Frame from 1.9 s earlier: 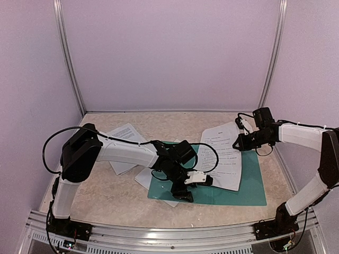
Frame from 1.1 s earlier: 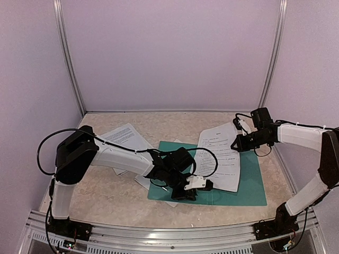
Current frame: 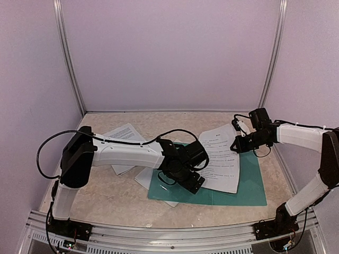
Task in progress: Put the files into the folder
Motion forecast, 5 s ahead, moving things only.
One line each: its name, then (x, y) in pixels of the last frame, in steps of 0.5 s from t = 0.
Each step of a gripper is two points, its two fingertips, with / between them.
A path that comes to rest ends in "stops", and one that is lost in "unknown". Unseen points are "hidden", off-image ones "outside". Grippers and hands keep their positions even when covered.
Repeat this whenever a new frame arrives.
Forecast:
printed paper sheets with title: (218, 159) (217, 159) (217, 159) (217, 159) (216, 159) (216, 158) (214, 159) (211, 162) (207, 163) (204, 166) (200, 169)
robot's left gripper: (180, 178)/(198, 189) (178, 184)/(198, 193) (179, 186)/(195, 194) (179, 186)/(197, 195) (181, 187)/(194, 193) (181, 187)/(192, 192) (181, 187)/(193, 192) (179, 187)/(195, 194) (171, 187)/(192, 198) (169, 186)/(189, 198) (151, 188)/(172, 199)
robot's right gripper: (231, 148)/(231, 148) (231, 149)/(231, 149) (230, 148)/(231, 148) (229, 149)/(229, 149) (229, 148)/(229, 148) (230, 149)/(230, 149) (227, 148)/(227, 148) (220, 151)/(220, 151) (219, 151)/(220, 151) (218, 156)/(218, 155) (214, 160)/(215, 160)

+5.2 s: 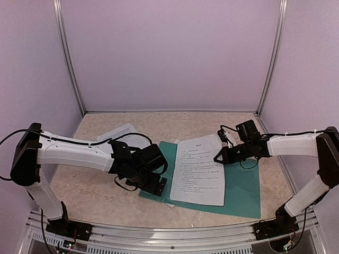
printed paper sheets with title: (199, 170) (196, 166) (191, 168) (186, 167) (183, 166) (182, 165) (180, 168) (178, 170) stops
robot's left gripper: (141, 183)/(163, 190) (142, 176)/(163, 178) (144, 176)/(164, 177) (144, 174)/(165, 175) (148, 172)/(168, 172) (147, 172)/(167, 171) (147, 172)/(166, 172) (147, 174)/(166, 174) (147, 176)/(167, 176) (150, 178)/(169, 178) (149, 178)/(169, 178)
robot's right gripper: (214, 160)/(215, 160) (212, 156)/(213, 156) (208, 159)/(209, 159) (203, 159)/(203, 159) (200, 159)/(200, 159) (198, 157)/(198, 157) (198, 160)/(198, 160) (196, 162)/(196, 162) stops

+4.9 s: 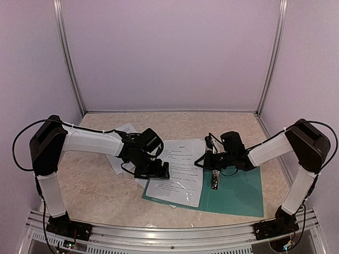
robot's left gripper: (149, 178)/(169, 178) (149, 177)/(169, 177) (149, 177)/(169, 177) (149, 176)/(168, 177) (149, 174)/(169, 175) (147, 172)/(167, 174) (144, 169)/(165, 171) (143, 169)/(164, 172) (142, 167)/(163, 170) (134, 154)/(154, 154) (111, 158)/(130, 151)
robot's right gripper: (195, 164)/(195, 164) (195, 165)/(195, 165) (192, 167)/(193, 167) (192, 167)/(192, 168) (190, 164)/(194, 165) (190, 159)/(202, 159) (190, 161)/(203, 160) (187, 159)/(201, 158) (192, 154)/(211, 153) (192, 150)/(209, 145) (161, 140)/(177, 134)

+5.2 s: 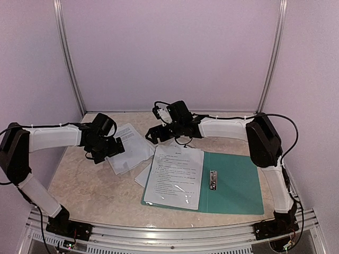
printed paper sheets with title: (176, 176) (176, 176) (176, 176) (176, 176) (176, 176) (176, 176) (176, 176) (176, 176) (176, 176) (168, 174) (162, 169)
green folder: (204, 180) (204, 180) (204, 180) (204, 180) (204, 180) (204, 180) (204, 180) (204, 180) (204, 180) (197, 179) (190, 177)
plain white paper sheets: (174, 173) (174, 173) (174, 173) (174, 173) (174, 173) (174, 173) (174, 173) (174, 173) (174, 173) (168, 170) (161, 166)
robot's left gripper: (105, 159)/(123, 150) (99, 159)/(115, 148) (126, 145)/(144, 142) (183, 150)/(196, 150) (204, 160)/(213, 159) (206, 166)/(213, 165) (205, 171)/(212, 171) (207, 173)/(213, 173) (207, 173)/(210, 173) (199, 171)/(199, 171) (194, 169)/(194, 169)
robot's right gripper: (146, 137)/(161, 132) (141, 139)/(155, 135) (176, 147)/(189, 142) (220, 175)/(229, 174) (226, 178)/(232, 178) (224, 183)/(229, 183) (225, 186)/(229, 186) (225, 186)/(229, 186) (225, 186)/(229, 186) (224, 188)/(227, 188) (215, 181)/(218, 181)

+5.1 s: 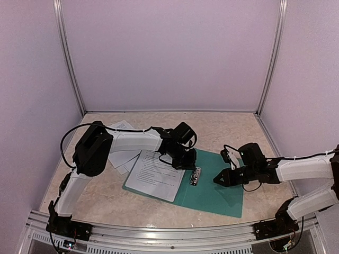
printed paper sheets with title: (160, 168) (160, 170) (158, 172) (155, 172) (155, 172) (155, 172) (157, 171) (159, 170) stops
robot's left gripper: (194, 168)/(194, 168) (194, 166)/(194, 166) (191, 167)/(191, 167) (190, 167)/(190, 167) (188, 168)/(188, 168) (188, 169)/(188, 169) (193, 167)/(193, 167) (192, 168)/(199, 167) (184, 176)/(192, 177) (183, 188)/(190, 191) (180, 180)/(188, 184)
robot's right gripper: (214, 180)/(217, 180) (207, 178)/(210, 178) (199, 182)/(202, 183) (195, 186)/(197, 186) (193, 184)/(195, 185) (196, 184)/(198, 184) (199, 184)/(201, 184) (205, 181)/(208, 180) (206, 171)/(210, 169) (196, 169)/(201, 168) (193, 169)/(198, 168)

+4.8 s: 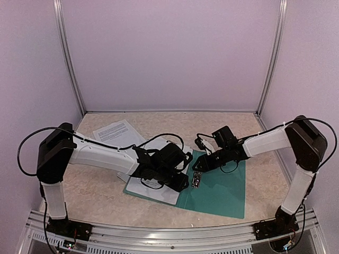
robot's left gripper: (180, 182)/(188, 186) (180, 181)/(188, 184) (187, 184)/(195, 189) (193, 182)/(198, 186) (192, 184)/(196, 187) (194, 184)/(197, 186) (193, 184)/(195, 186) stops

